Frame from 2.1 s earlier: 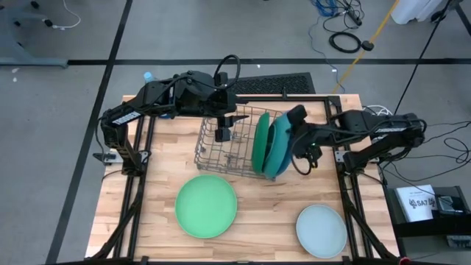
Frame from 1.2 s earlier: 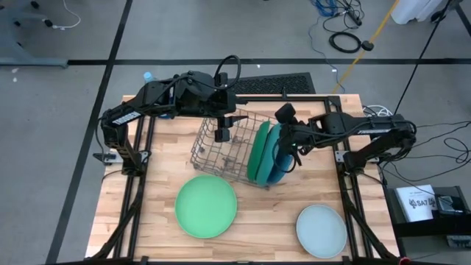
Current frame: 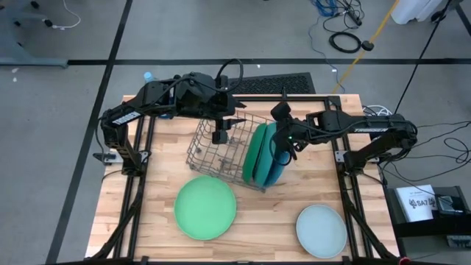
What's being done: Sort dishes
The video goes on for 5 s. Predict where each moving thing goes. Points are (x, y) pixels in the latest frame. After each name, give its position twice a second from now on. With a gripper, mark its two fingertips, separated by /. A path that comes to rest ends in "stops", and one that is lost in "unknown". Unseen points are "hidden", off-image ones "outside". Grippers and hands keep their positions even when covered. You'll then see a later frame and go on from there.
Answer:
dark green plate: (255, 153) (254, 153) (253, 154) (252, 154) (257, 155) (263, 158) stops
robot's left gripper: (245, 107)/(245, 120) (245, 107)/(245, 120) (245, 107)/(245, 119) (237, 104)/(238, 116) (247, 134)/(246, 143) (256, 130)/(254, 140) (209, 140)/(208, 150) (201, 189)/(199, 198) (197, 227)/(195, 237) (200, 235)/(199, 245) (204, 238)/(204, 239)
robot's right gripper: (276, 125)/(276, 125) (283, 127)/(283, 127) (287, 123)/(282, 117) (291, 123)/(288, 116) (293, 120)/(294, 111) (292, 120)/(294, 110) (285, 147)/(283, 137) (273, 171)/(270, 161) (270, 168)/(267, 158) stops

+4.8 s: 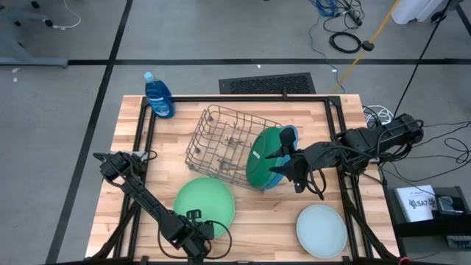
light green plate: (204, 208) (204, 195) (205, 181) (204, 176) (202, 198) (224, 198) (235, 201) (243, 198) (238, 169) (241, 162) (243, 154)
robot's left gripper: (202, 233)/(202, 241) (207, 242)/(207, 242) (196, 228)/(196, 228) (178, 234)/(178, 234) (171, 236)/(171, 236) (187, 229)/(187, 229) (195, 222)/(195, 222) (200, 197)/(194, 211) (186, 155)/(188, 176) (198, 161)/(201, 178) (177, 164)/(179, 182)
robot's right gripper: (268, 169)/(265, 158) (268, 168)/(265, 158) (268, 167)/(266, 156) (278, 163)/(275, 148) (276, 175)/(266, 155) (282, 195)/(267, 177) (286, 200)/(277, 190) (284, 208)/(283, 206) (266, 199)/(266, 197) (239, 171)/(239, 170) (234, 168)/(235, 167)

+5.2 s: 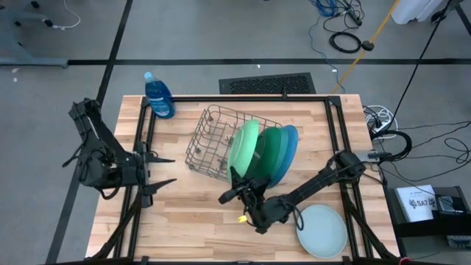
robot's left gripper: (176, 163)/(178, 180) (176, 165)/(177, 183) (184, 176)/(182, 193) (201, 172)/(201, 187) (214, 149)/(216, 165) (217, 138)/(215, 149) (221, 141)/(219, 148) (193, 120)/(193, 129) (181, 118)/(182, 127) (179, 121)/(180, 129) (178, 123)/(179, 131)

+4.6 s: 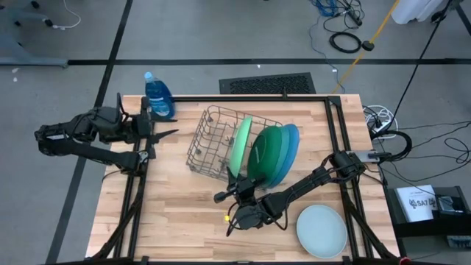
light green plate: (240, 148) (235, 147) (229, 146) (228, 146) (235, 149) (241, 152) (242, 153) (241, 154) (243, 153) (245, 152) (246, 152)
robot's left gripper: (178, 121)/(179, 129) (178, 123)/(179, 131) (182, 128)/(182, 136) (206, 141)/(205, 148) (226, 142)/(224, 148) (233, 150)/(230, 155) (235, 152)/(232, 158) (234, 153)/(231, 159) (232, 154)/(229, 159) (233, 159)/(230, 165) (236, 163)/(232, 169)
robot's right gripper: (229, 166)/(230, 166) (229, 167)/(231, 166) (227, 168)/(233, 165) (227, 168)/(233, 165) (226, 169)/(233, 166) (226, 167)/(233, 164) (226, 168)/(232, 165) (225, 170)/(234, 165) (226, 175)/(235, 170) stops

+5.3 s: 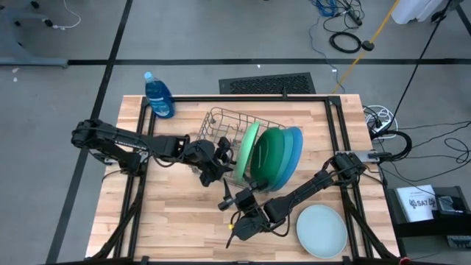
light green plate: (246, 152) (247, 153) (246, 157) (247, 158) (248, 158) (248, 158) (247, 157) (245, 155) (243, 153) (247, 150) (259, 147)
teal plate: (276, 159) (276, 159) (281, 168) stops
dark green plate: (267, 158) (267, 158) (273, 167) stops
blue plate: (283, 159) (283, 159) (288, 169) stops
wire dish rack: (236, 151) (236, 151) (244, 156) stops
robot's left gripper: (235, 164)/(232, 169) (235, 163)/(232, 169) (235, 163)/(232, 168) (236, 165)/(233, 170) (237, 164)/(234, 169) (238, 161)/(235, 167) (238, 161)/(235, 166) (238, 161)/(235, 166) (235, 152)/(232, 157) (238, 140)/(236, 146) (246, 160)/(243, 165)
robot's right gripper: (224, 177)/(239, 169) (224, 177)/(239, 169) (224, 179)/(236, 170) (225, 180)/(237, 171) (225, 182)/(237, 173) (225, 186)/(238, 175) (226, 188)/(237, 178) (228, 196)/(239, 185) (227, 195)/(241, 183) (229, 193)/(242, 180) (234, 181)/(250, 168)

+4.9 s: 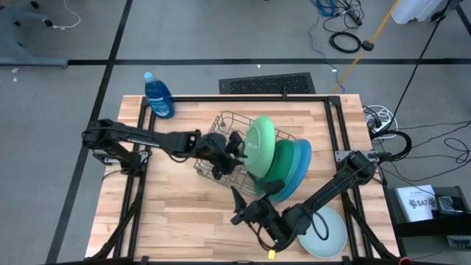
light green plate: (259, 147) (259, 147) (259, 147) (259, 147) (259, 147) (259, 147) (259, 147) (257, 147) (253, 146) (259, 129) (255, 138)
teal plate: (282, 170) (282, 170) (282, 170) (282, 170) (282, 170) (282, 170) (282, 170) (282, 170) (283, 168) (287, 157) (290, 154)
dark green plate: (274, 170) (274, 170) (274, 170) (274, 170) (274, 170) (274, 170) (274, 170) (274, 170) (275, 168) (280, 157) (282, 153)
blue plate: (289, 171) (289, 171) (289, 171) (289, 171) (289, 171) (289, 171) (289, 171) (289, 171) (290, 168) (295, 157) (298, 153)
wire dish rack: (245, 158) (245, 158) (245, 158) (245, 158) (245, 158) (245, 158) (245, 158) (245, 158) (245, 156) (249, 150) (251, 148)
robot's left gripper: (247, 157)/(244, 162) (236, 135)/(235, 141) (209, 132)/(208, 140) (204, 135)/(203, 143) (205, 138)/(204, 146) (212, 149)/(211, 156) (213, 166)/(212, 173) (213, 167)/(212, 174) (215, 162)/(215, 170) (217, 163)/(216, 170) (222, 163)/(221, 171)
robot's right gripper: (233, 184)/(248, 171) (240, 166)/(258, 153) (278, 114)/(298, 105) (276, 145)/(289, 132) (251, 132)/(264, 116) (270, 130)/(282, 122) (263, 141)/(276, 134) (255, 143)/(264, 139) (250, 143)/(251, 142) (252, 140)/(252, 140) (246, 151)/(246, 150)

